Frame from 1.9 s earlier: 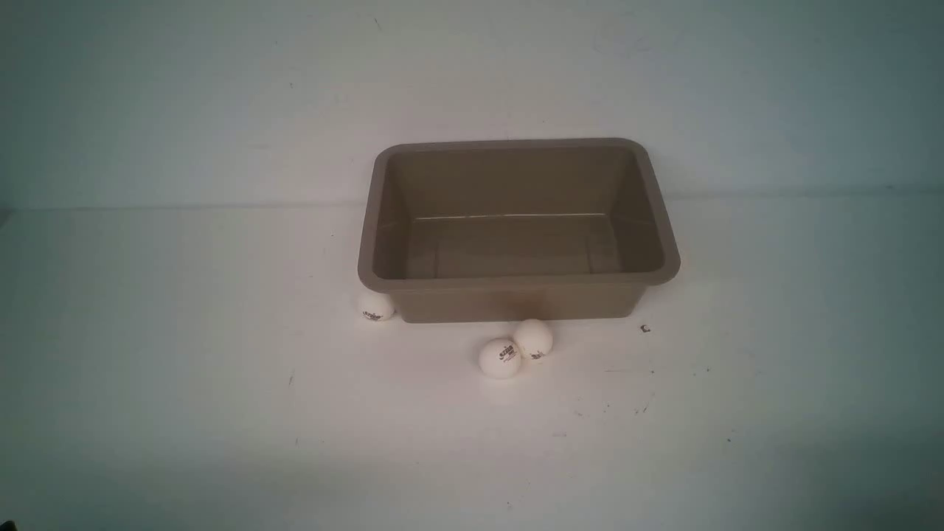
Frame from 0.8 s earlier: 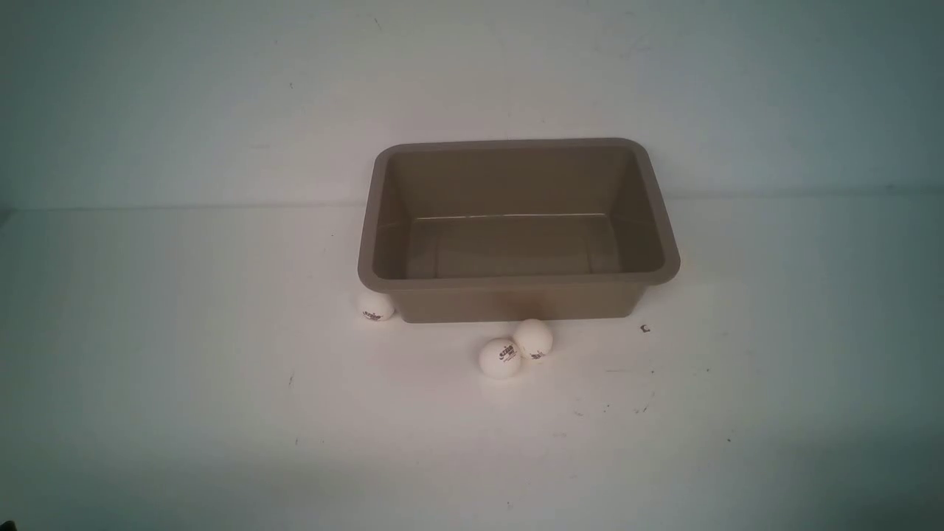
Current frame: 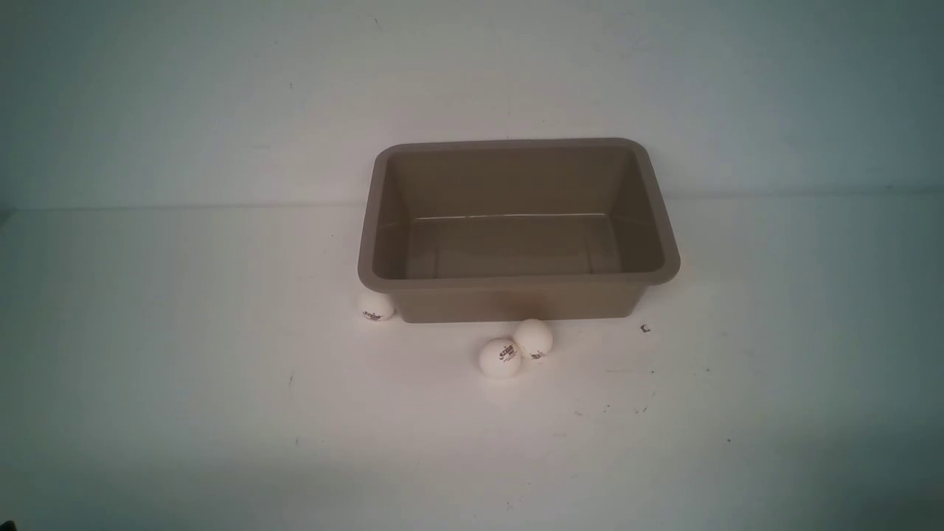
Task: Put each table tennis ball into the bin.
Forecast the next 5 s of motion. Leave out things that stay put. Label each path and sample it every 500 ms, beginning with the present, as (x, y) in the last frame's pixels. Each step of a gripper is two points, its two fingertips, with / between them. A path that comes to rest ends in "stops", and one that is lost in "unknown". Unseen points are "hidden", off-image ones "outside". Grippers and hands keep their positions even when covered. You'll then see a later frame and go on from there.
robot's left gripper: outside outside outside outside outside (40, 491)/(98, 481) (23, 428)/(98, 444) (80, 444)/(152, 472) (87, 454)/(158, 485) (67, 420)/(142, 447) (76, 434)/(149, 463)
robot's right gripper: outside outside outside outside outside outside outside outside (908, 226)/outside (821, 251)/(867, 227) (764, 228)/(799, 196)

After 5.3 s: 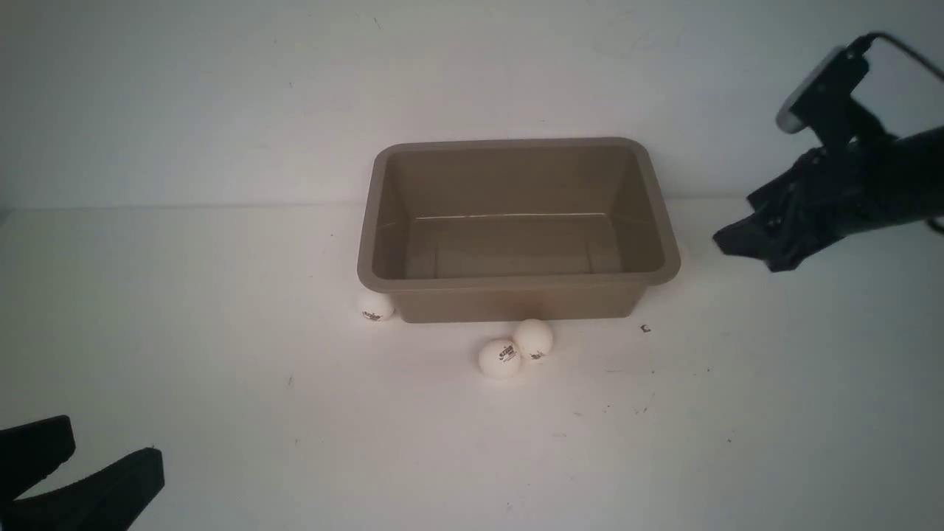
robot's left gripper: (78, 439)/(151, 468) (86, 453)/(157, 483) (88, 455)/(159, 485) (97, 476)/(167, 509) stops
robot's right gripper: (712, 244)/(741, 212) (736, 226)/(768, 209) (723, 256)/(751, 240) (692, 235)/(720, 217) (679, 255)/(705, 240) (666, 261)/(690, 246) (665, 258)/(692, 241) (657, 258)/(682, 241) (651, 250)/(677, 232) (656, 246)/(684, 227) (658, 249)/(685, 226)

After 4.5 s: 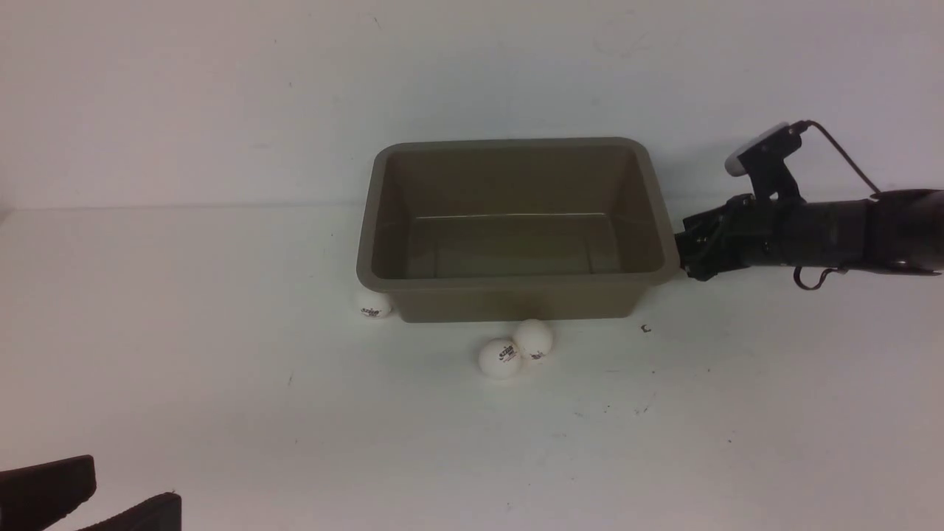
white table tennis ball: (375, 301) (375, 301) (375, 301) (375, 301) (375, 301) (375, 301) (373, 301) (372, 301) (367, 300) (353, 296) (351, 296)
white table tennis ball: hidden hidden hidden hidden hidden hidden hidden hidden (684, 199) (656, 177) (602, 205)
robot's right gripper: (656, 246)/(684, 227) (658, 249)/(685, 226) (653, 252)/(679, 229) (652, 263)/(677, 241) (645, 272)/(668, 251) (644, 262)/(669, 242) (648, 259)/(668, 243) (674, 250)/(693, 236) (686, 196)/(703, 177) (640, 188)/(655, 167) (615, 194)/(643, 166)

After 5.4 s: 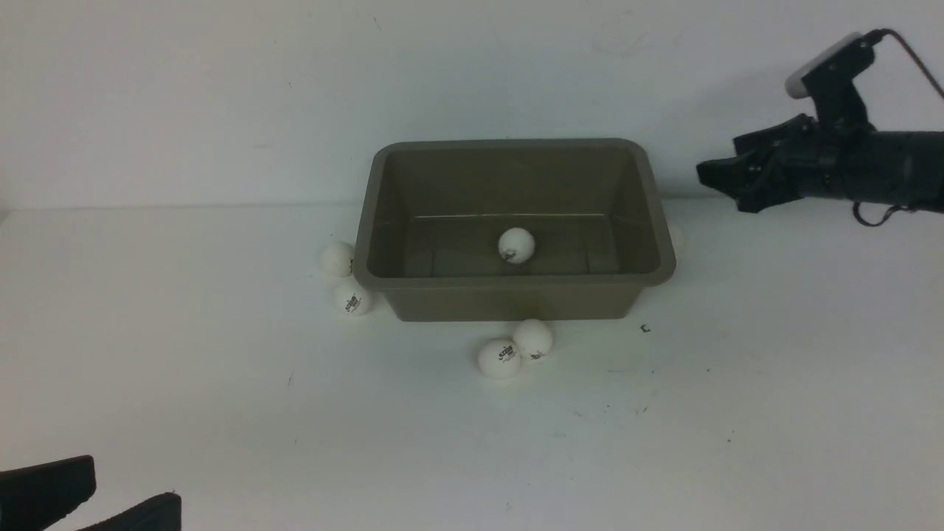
white table tennis ball: (352, 298) (358, 298) (367, 298) stops
white table tennis ball: (516, 246) (417, 237) (426, 258) (415, 277) (415, 277) (417, 267) (424, 257) stops
robot's left gripper: (97, 476)/(167, 509) (98, 476)/(167, 509) (106, 497)/outside (106, 498)/outside (106, 498)/outside (107, 499)/outside (110, 509)/outside stops
robot's right gripper: (696, 170)/(727, 147) (717, 211)/(742, 184) (701, 185)/(728, 169) (705, 158)/(731, 141) (698, 220)/(718, 198) (657, 239)/(677, 214) (657, 236)/(679, 213) (676, 202)/(678, 200) (721, 105)/(721, 105) (756, 134)/(756, 134) (700, 187)/(719, 176)

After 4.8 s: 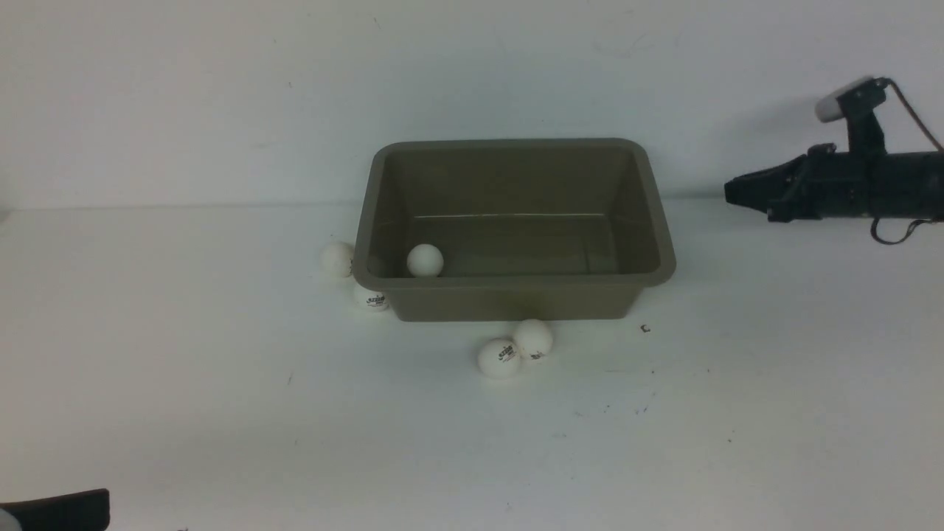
brown plastic bin: (513, 230) (513, 230) (513, 230) (513, 230) (508, 230) (494, 230) stops
white table tennis ball: (372, 294) (372, 294) (372, 294) (372, 294) (362, 294) (339, 296) (310, 295) (288, 291) (271, 285) (257, 280) (249, 277)
white table tennis ball: (425, 261) (426, 260) (426, 260) (426, 260) (420, 260) (403, 261) stops
robot's left gripper: (110, 510)/outside (111, 512)/outside (111, 512)/outside (111, 512)/outside (112, 515)/outside (112, 518)/outside (114, 522)/outside (114, 522)/outside (107, 507)/outside (86, 460)/(158, 495) (106, 393)/(175, 415)
robot's right gripper: (725, 190)/(732, 185) (689, 174)/(717, 162) (673, 169)/(704, 156) (665, 195)/(696, 183) (652, 181)/(681, 170) (627, 188)/(656, 174) (626, 198)/(654, 184) (625, 199)/(652, 185) (762, 36)/(800, 18) outside outside

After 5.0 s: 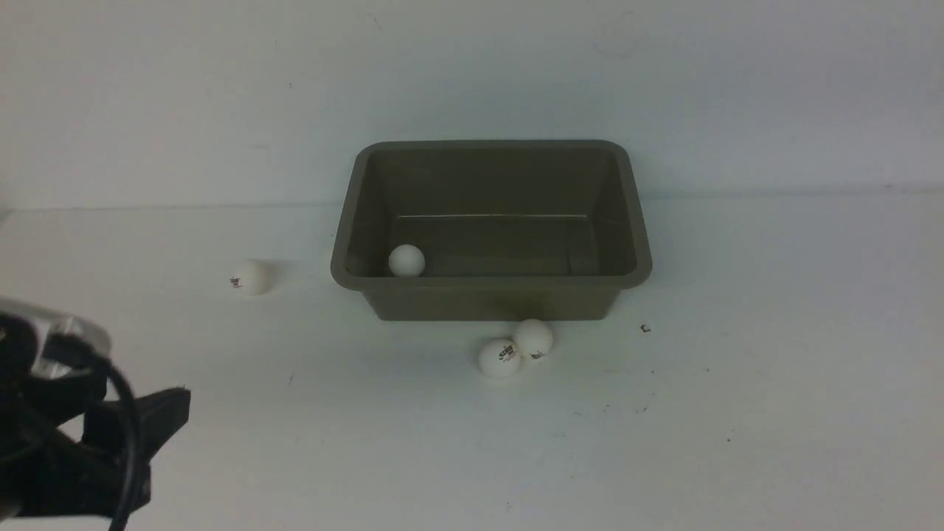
white table tennis ball: (249, 277) (252, 277) (252, 279) (252, 279) (254, 279) (255, 279) hidden hidden hidden hidden (469, 271)
robot's left gripper: (106, 393)/(175, 415) (208, 217)/(260, 255) (214, 218)/(261, 252) (225, 220)/(269, 240) (225, 242)/(267, 256) (228, 254)/(268, 269) (233, 273)/(273, 287) (244, 259)/(272, 269) (350, 137)/(372, 154) (430, 187)/(457, 214) (289, 117)/(325, 128)

